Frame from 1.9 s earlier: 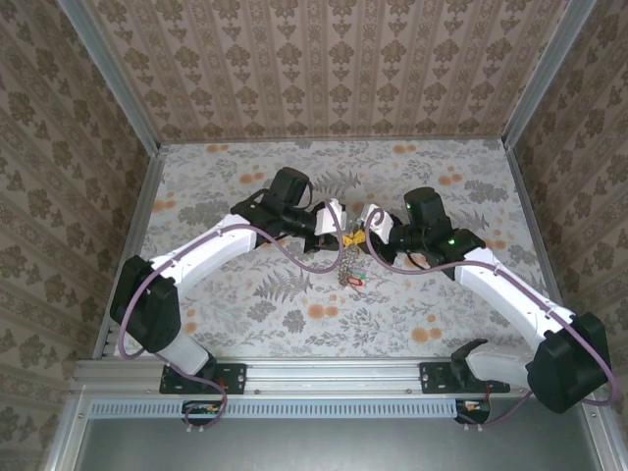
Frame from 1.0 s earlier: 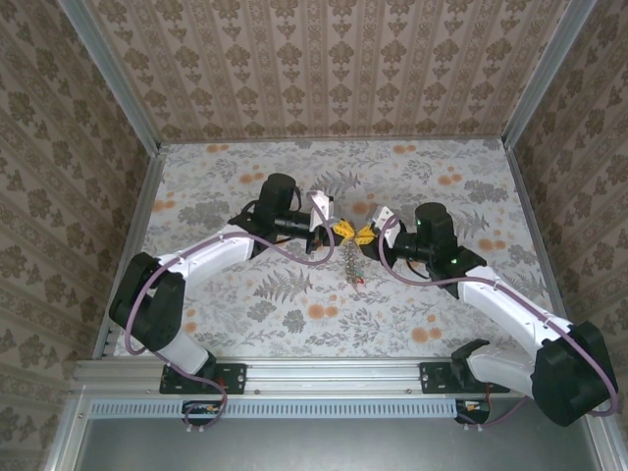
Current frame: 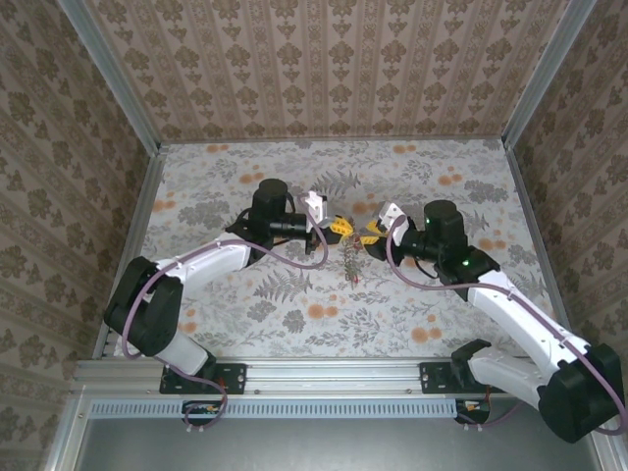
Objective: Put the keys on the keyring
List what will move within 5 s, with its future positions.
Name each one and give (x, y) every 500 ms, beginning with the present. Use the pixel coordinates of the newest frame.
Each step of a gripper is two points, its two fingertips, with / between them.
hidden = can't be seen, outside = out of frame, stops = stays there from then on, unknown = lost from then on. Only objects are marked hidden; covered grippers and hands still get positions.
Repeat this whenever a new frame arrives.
key with red tag: (354, 281) (349, 283) (348, 283) (346, 286) (344, 289) (345, 284) (344, 283) (342, 277) (343, 280) (344, 284) (344, 276)
robot's right gripper: (361, 238)/(368, 227) (355, 237)/(358, 228) (352, 236)/(355, 230) (353, 233)/(353, 232) (354, 236)/(354, 236) (356, 237)/(357, 237) (356, 236)/(356, 235) (353, 232)/(354, 232) (351, 232)/(351, 232) (353, 235)/(353, 232) (355, 229)/(358, 223)

